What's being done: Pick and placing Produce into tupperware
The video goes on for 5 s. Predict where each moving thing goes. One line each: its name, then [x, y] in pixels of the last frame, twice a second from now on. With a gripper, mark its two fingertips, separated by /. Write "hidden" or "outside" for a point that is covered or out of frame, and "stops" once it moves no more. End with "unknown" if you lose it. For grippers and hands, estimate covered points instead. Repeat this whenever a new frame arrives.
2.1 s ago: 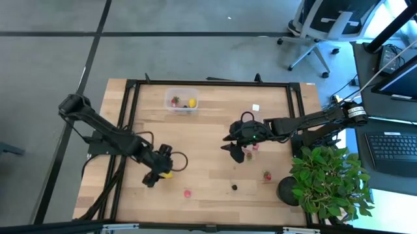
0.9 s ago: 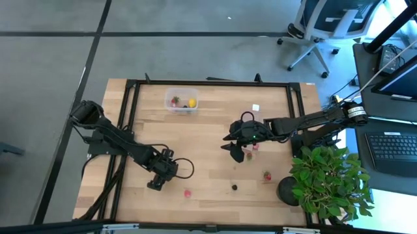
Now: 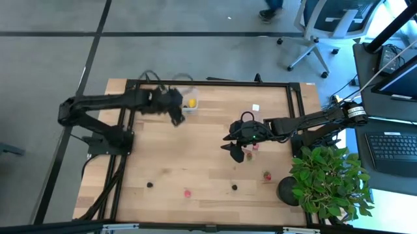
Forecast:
robot's left gripper: [176, 102]/[181, 109] [182, 96]/[187, 101] [182, 99]/[188, 105] [183, 93]/[186, 102] [158, 136]/[155, 146] [145, 161]/[147, 170] [148, 173]/[149, 183] [150, 180]/[151, 190] [150, 180]/[152, 190] [150, 179]/[151, 189] [149, 182]/[149, 187]

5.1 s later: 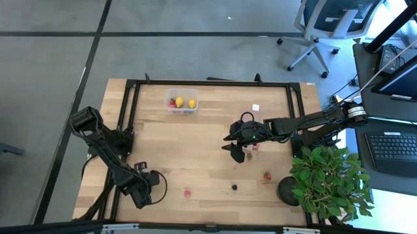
robot's left gripper: [149, 182]/[150, 186] [161, 170]/[162, 174] [180, 121]/[182, 124] [179, 102]/[181, 104] [182, 102]/[187, 106] [191, 123]/[190, 132] [181, 143]/[180, 152] [179, 146]/[179, 154] stops
robot's right gripper: [222, 149]/[224, 141] [222, 149]/[224, 141] [220, 145]/[222, 138] [220, 145]/[222, 137] [220, 145]/[222, 137] [213, 145]/[214, 136] [194, 172]/[193, 162] [190, 192]/[186, 183] [189, 202]/[184, 194] stops

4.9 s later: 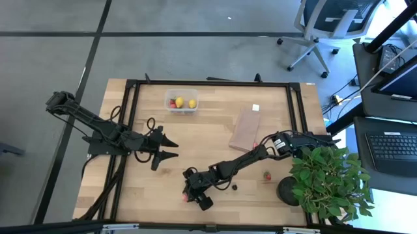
pink raspberry: [185, 197] [187, 177] [188, 157] [182, 140] [182, 138] [179, 135] [178, 136] [178, 136] [177, 136] [177, 136] [176, 132]
robot's left gripper: [179, 147]/[179, 155] [179, 147]/[179, 155] [179, 147]/[179, 154] [181, 129]/[182, 139] [180, 134]/[181, 142] [180, 131]/[181, 139] [180, 133]/[181, 143] [180, 131]/[181, 144] [180, 131]/[181, 142] [180, 134]/[181, 138] [180, 133]/[180, 137]
robot's right gripper: [188, 203]/[183, 194] [186, 200]/[184, 197] [181, 168]/[181, 165] [182, 145]/[182, 142] [182, 141]/[183, 139] [179, 139]/[180, 136] [177, 139]/[178, 136] [178, 140]/[178, 137] [177, 140]/[177, 137] [177, 140]/[177, 137] [178, 141]/[180, 133]

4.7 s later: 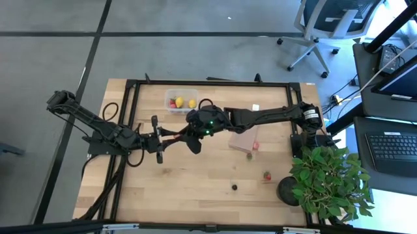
pink raspberry: [177, 136] [176, 129] [176, 111] [176, 99] [179, 100] [183, 102] stops
robot's left gripper: [180, 134]/[181, 138] [179, 128]/[180, 132] [174, 101]/[176, 105] [178, 99]/[181, 102] [178, 98]/[180, 100] [175, 93]/[180, 97] [184, 122]/[182, 128] [185, 136]/[183, 143] [184, 142]/[182, 150] stops
robot's right gripper: [177, 141]/[178, 136] [181, 144]/[183, 135] [208, 145]/[212, 135] [218, 150]/[222, 140] [217, 150]/[221, 140] [217, 150]/[221, 140] [228, 167]/[229, 156] [226, 189]/[230, 176] [231, 194]/[233, 181] [234, 195]/[237, 183] [234, 194]/[237, 184]

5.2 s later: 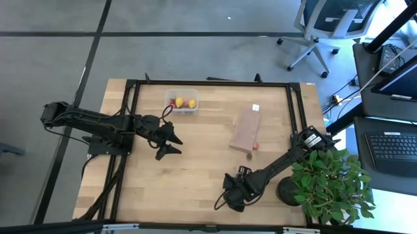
robot's left gripper: [183, 144]/[181, 152] [183, 144]/[181, 152] [183, 144]/[182, 152] [183, 144]/[182, 152] [180, 145]/[177, 153] [170, 122]/[168, 131] [170, 117]/[169, 126] stops
robot's right gripper: [235, 194]/[237, 185] [234, 191]/[235, 184] [233, 189]/[235, 184] [229, 182]/[230, 177] [205, 158]/[206, 153] [187, 124]/[189, 118] [187, 101]/[189, 96] [186, 97]/[188, 93] [188, 100]/[190, 96] [188, 101]/[192, 95] [208, 111]/[211, 103]

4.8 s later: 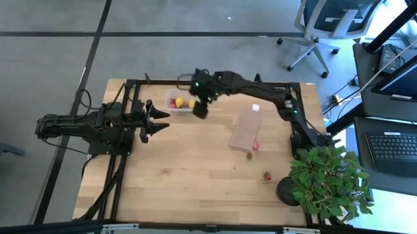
pink raspberry: [255, 146] [255, 146] hidden [255, 146] [255, 146] [255, 146] [255, 146] hidden hidden hidden [197, 102]
robot's left gripper: [171, 115]/[170, 124] [173, 114]/[173, 123] [172, 111]/[173, 120] [170, 106]/[173, 114] [170, 106]/[173, 114] [170, 106]/[173, 114] [170, 106]/[173, 114] [170, 106]/[173, 114] [170, 107]/[173, 114] [170, 100]/[174, 111] [180, 98]/[184, 108]
robot's right gripper: [195, 106]/[199, 98] [226, 119]/[230, 111] [254, 138]/[257, 130] [263, 145]/[265, 137] [257, 149]/[259, 138] [256, 149]/[257, 139] [255, 152]/[256, 142] [256, 150]/[257, 146] [257, 156]/[257, 153] [214, 111]/[214, 109] [193, 105]/[193, 103]

